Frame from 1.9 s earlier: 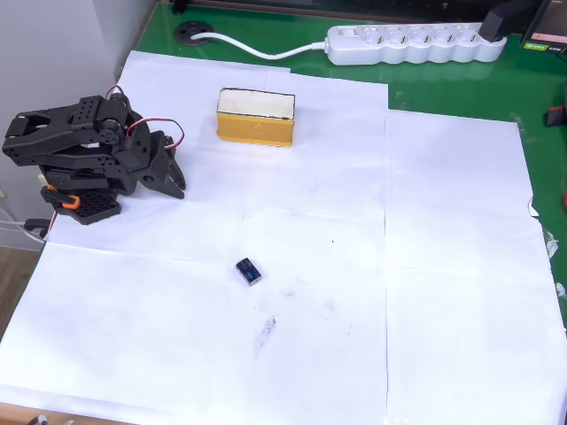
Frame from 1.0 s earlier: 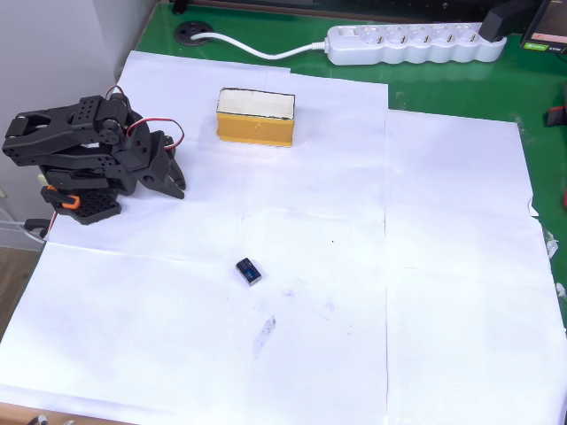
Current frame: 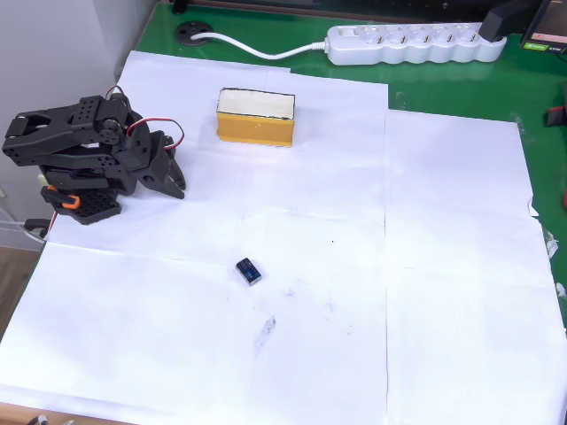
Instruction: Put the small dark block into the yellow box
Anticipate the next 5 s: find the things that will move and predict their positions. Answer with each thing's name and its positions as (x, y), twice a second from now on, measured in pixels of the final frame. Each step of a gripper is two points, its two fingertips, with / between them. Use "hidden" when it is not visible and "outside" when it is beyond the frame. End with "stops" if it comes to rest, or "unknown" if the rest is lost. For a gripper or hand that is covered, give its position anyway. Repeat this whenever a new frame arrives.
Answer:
black robot gripper: (183, 197)/(185, 189) (183, 197)/(185, 189) (183, 197)/(185, 189) (183, 197)/(185, 189) (183, 197)/(185, 189) (183, 197)/(185, 189) (185, 196)/(188, 186) (189, 192)/(193, 182) (193, 189)/(197, 177) (214, 204)/(229, 188) (237, 247)/(261, 220)

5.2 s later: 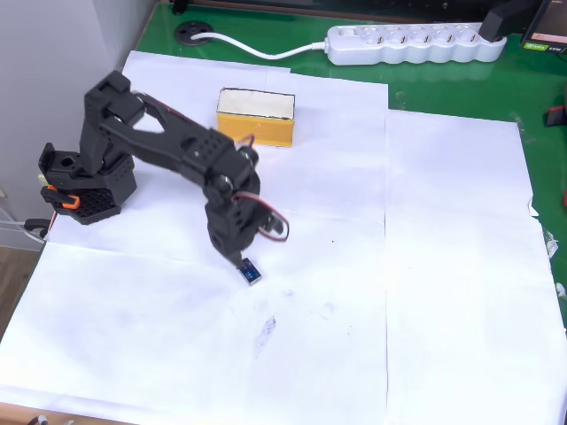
small dark block: (249, 272) (249, 272) (249, 272) (249, 272) (251, 270) (251, 257) (248, 226) (248, 144) hidden hidden hidden
black robot gripper: (243, 268)/(268, 236) (242, 274)/(267, 244) (242, 281)/(265, 252) (242, 287)/(264, 260) (242, 280)/(258, 262) (242, 264)/(255, 251) (239, 233)/(253, 220) (241, 154)/(249, 138) (246, 107)/(248, 87) (251, 105)/(250, 80) (256, 103)/(252, 73)

